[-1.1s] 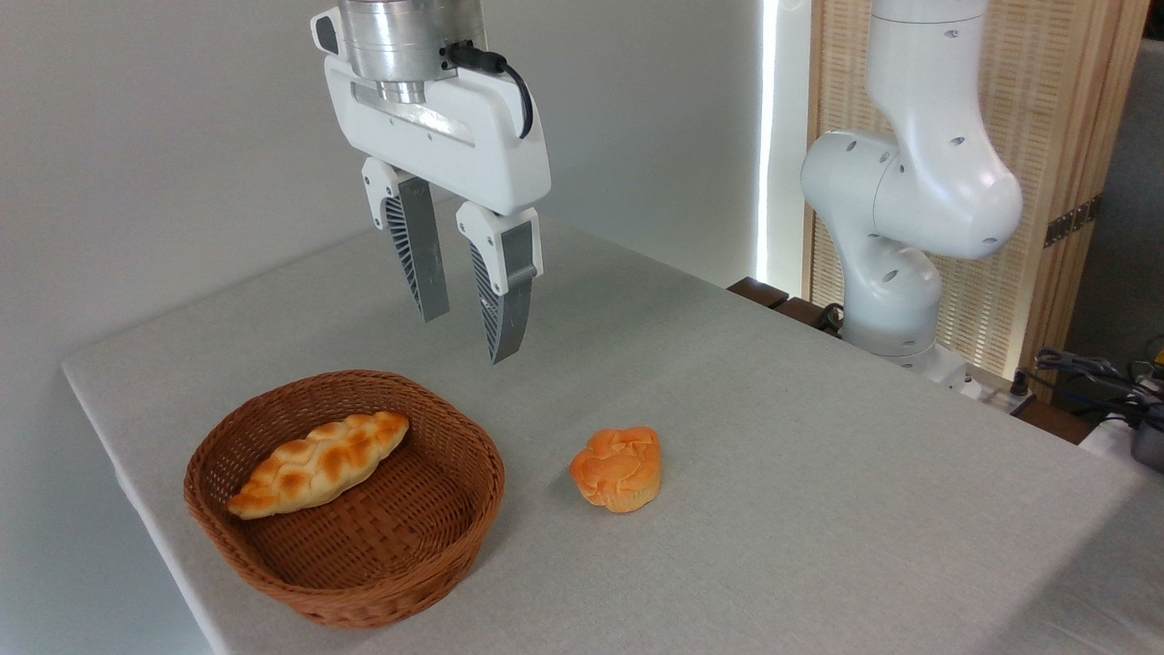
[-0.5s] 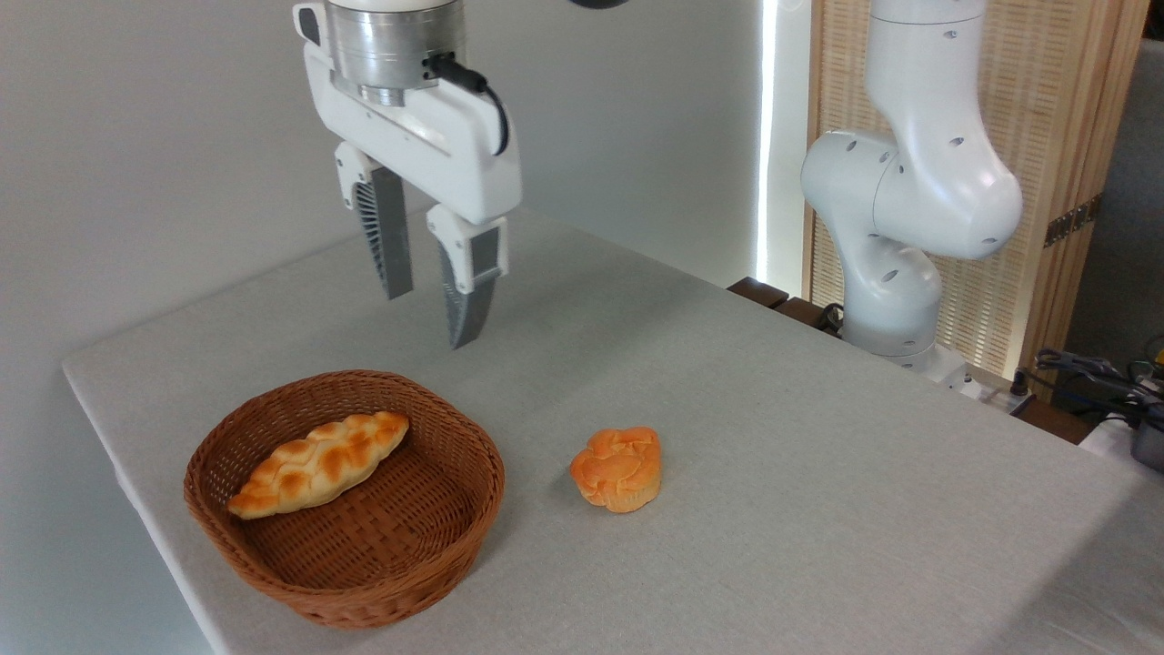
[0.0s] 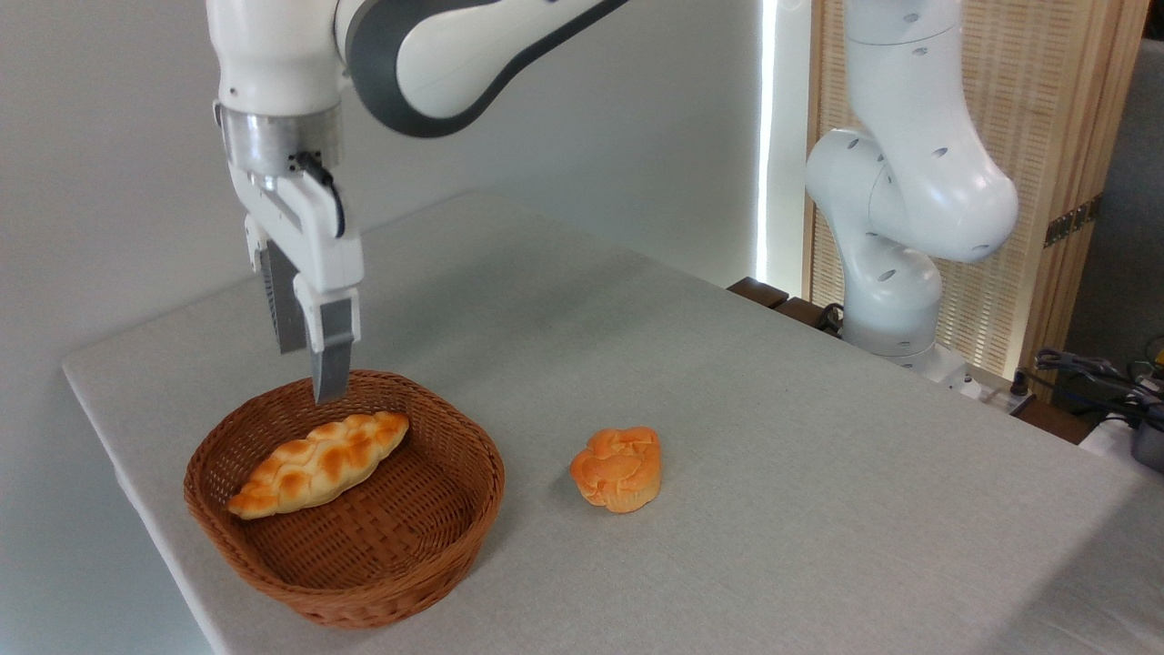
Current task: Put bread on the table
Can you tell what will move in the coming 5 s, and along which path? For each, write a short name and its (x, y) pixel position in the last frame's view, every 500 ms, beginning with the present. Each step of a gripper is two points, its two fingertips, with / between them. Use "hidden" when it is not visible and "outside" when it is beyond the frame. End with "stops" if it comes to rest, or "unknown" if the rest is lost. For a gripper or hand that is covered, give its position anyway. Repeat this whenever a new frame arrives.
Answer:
long braided bread: (320, 464) (320, 464) (318, 464) (315, 460) (313, 439) (309, 409) (451, 293) (504, 344) (514, 363) (520, 375) (520, 375)
robot gripper: (291, 351)/(331, 402) (316, 402)/(346, 450) (334, 443)/(351, 486) (339, 454)/(347, 483) (335, 431)/(345, 451) (327, 391)/(340, 409) (458, 277)/(475, 293) (509, 333)/(524, 348) (508, 331)/(535, 358) (496, 327)/(533, 363) (467, 320)/(511, 362)

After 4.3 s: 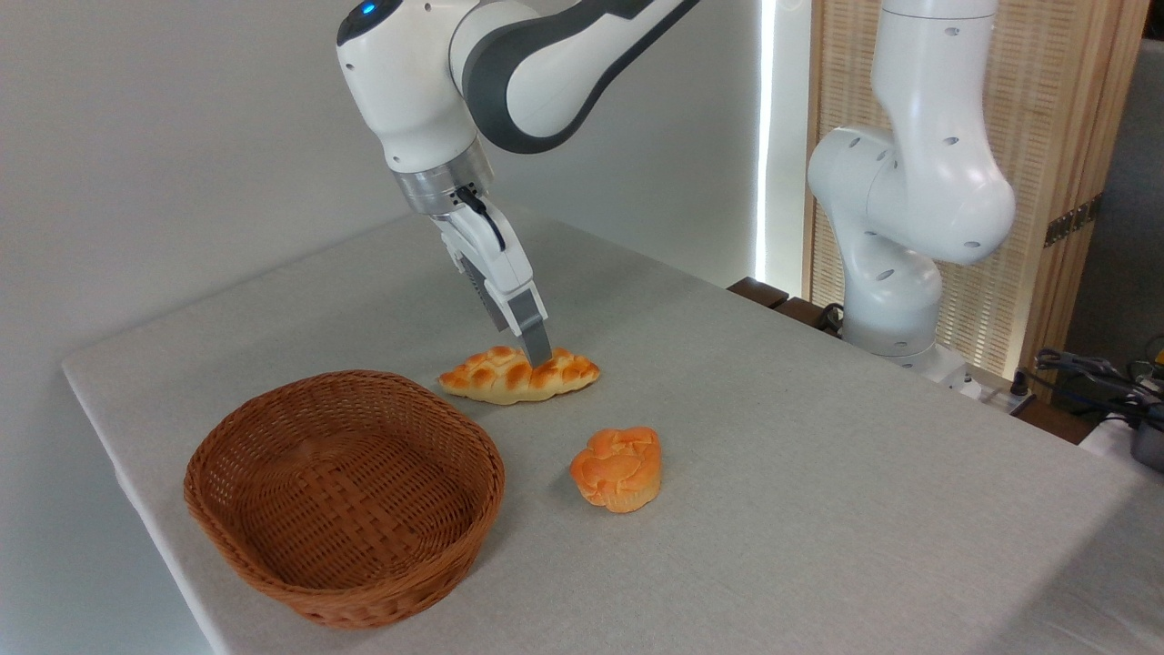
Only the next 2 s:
robot gripper: (507, 329)/(542, 364) (478, 323)/(520, 363) (449, 316)/(497, 361) (420, 309)/(475, 360) (419, 313)/(472, 363)

